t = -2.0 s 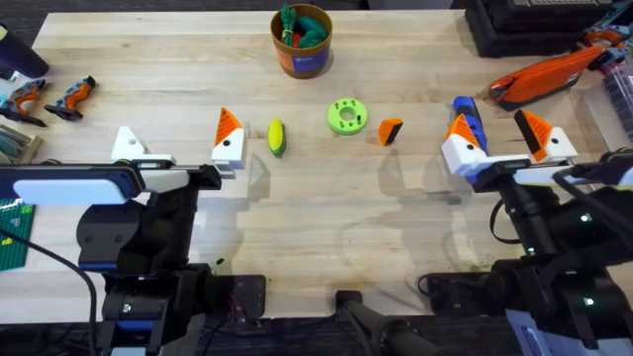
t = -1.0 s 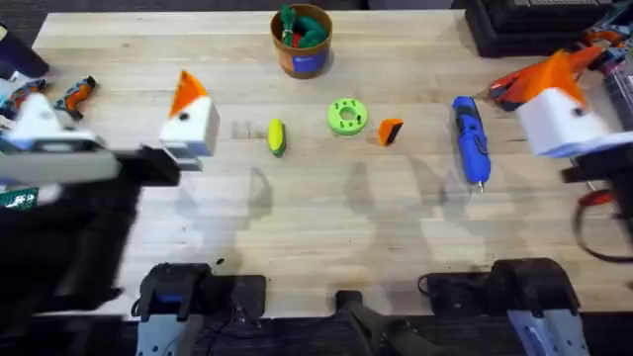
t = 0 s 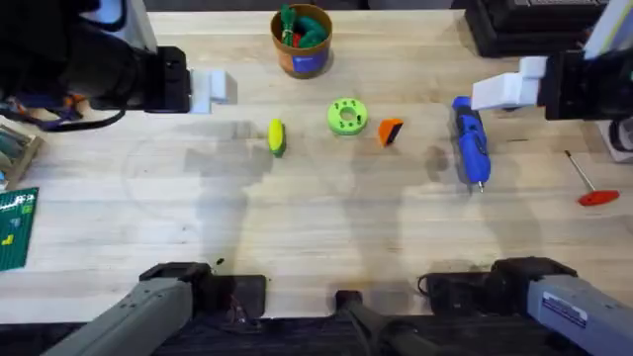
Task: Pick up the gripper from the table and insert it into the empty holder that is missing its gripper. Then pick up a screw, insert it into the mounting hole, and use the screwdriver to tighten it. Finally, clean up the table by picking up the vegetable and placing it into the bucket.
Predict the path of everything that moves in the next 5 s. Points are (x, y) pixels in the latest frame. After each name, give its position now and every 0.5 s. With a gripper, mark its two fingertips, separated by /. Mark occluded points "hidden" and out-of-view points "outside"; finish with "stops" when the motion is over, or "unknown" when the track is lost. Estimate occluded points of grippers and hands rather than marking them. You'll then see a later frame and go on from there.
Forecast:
yellow and green toy corn: (277, 137) (277, 137) (277, 137) (277, 137) (275, 137) (266, 135) stops
left gripper: (102, 93)/(228, 89) (151, 103)/(253, 106) (200, 113)/(279, 123) (228, 123)/(292, 134) (237, 130)/(291, 139) (247, 131)/(277, 140) (251, 131)/(271, 139) (241, 87)/(267, 95) (208, 63)/(238, 67) (176, 64)/(266, 68) (152, 60)/(269, 62)

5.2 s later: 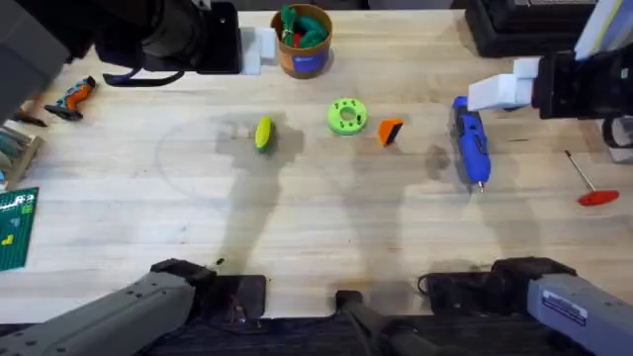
left gripper: (144, 57)/(263, 57) (102, 51)/(234, 46) (81, 72)/(218, 53) (142, 105)/(239, 88) (152, 112)/(250, 106) (170, 114)/(266, 120) (218, 122)/(303, 163) (261, 141)/(327, 213) (271, 149)/(329, 229) stops

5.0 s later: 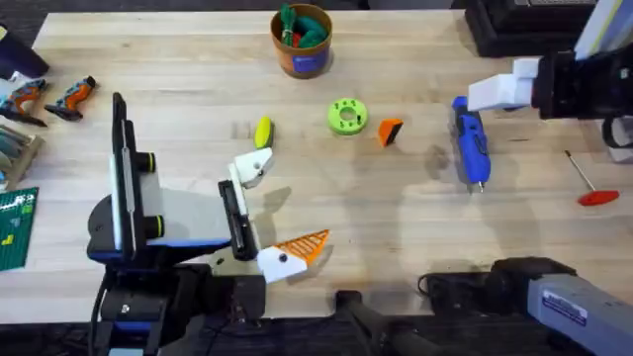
orange gripper finger with black pad: (390, 132) (390, 132) (390, 132) (390, 132) (390, 132) (390, 132) (389, 132) (387, 132) (386, 133) (371, 121) (355, 110)
right gripper: (480, 102)/(559, 104) (480, 102)/(559, 104) (466, 109)/(545, 108) (438, 117)/(514, 109) (390, 124)/(452, 113) (373, 133)/(424, 120) (374, 134)/(412, 122) (381, 132)/(404, 125) (388, 130)/(397, 128) (372, 118)/(380, 119) (357, 107)/(363, 111)

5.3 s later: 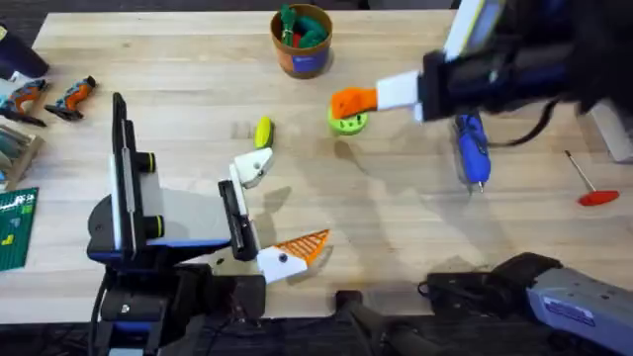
orange gripper finger with black pad: (346, 103) (329, 129) (312, 154) (313, 179) (298, 188) (289, 183) (287, 176) (282, 168) (274, 165) stops
right gripper: (348, 100)/(353, 106) (337, 125)/(342, 133) (326, 149)/(330, 160) (328, 172)/(333, 183) (314, 182)/(320, 193) (305, 175)/(311, 189) (304, 169)/(309, 183) (299, 161)/(304, 176) (288, 158)/(294, 173) (280, 157)/(286, 173) (280, 152)/(287, 169)

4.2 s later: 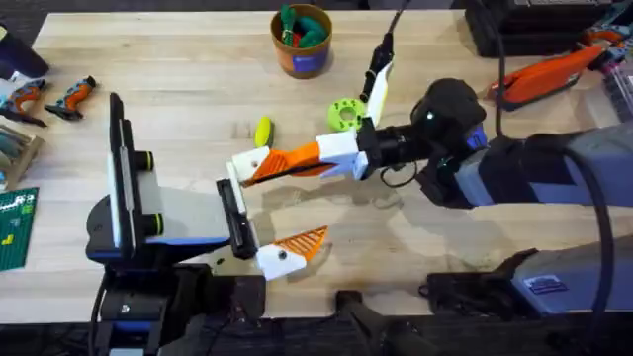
left gripper: (268, 147)/(327, 225) (267, 147)/(327, 225) (290, 159)/(328, 227) (306, 167)/(328, 228) stops
right gripper: (283, 158)/(289, 173) (278, 157)/(284, 172) (289, 145)/(297, 164) (319, 117)/(340, 134) (338, 111)/(363, 116) (346, 122)/(364, 113) (347, 127)/(361, 117) (350, 126)/(361, 117) (352, 124)/(360, 118) stops

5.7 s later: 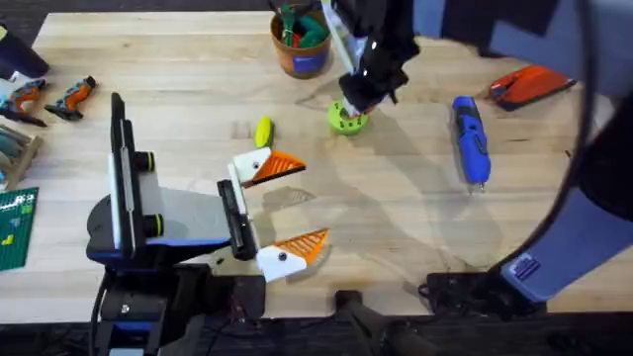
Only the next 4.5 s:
small black screw: (358, 115) (358, 69) hidden hidden hidden hidden hidden hidden hidden hidden
right gripper: (355, 117)/(361, 112) (354, 71)/(360, 66) (298, 118)/(305, 115) (265, 156)/(272, 153) (255, 160)/(262, 157) (252, 164)/(259, 161) stops

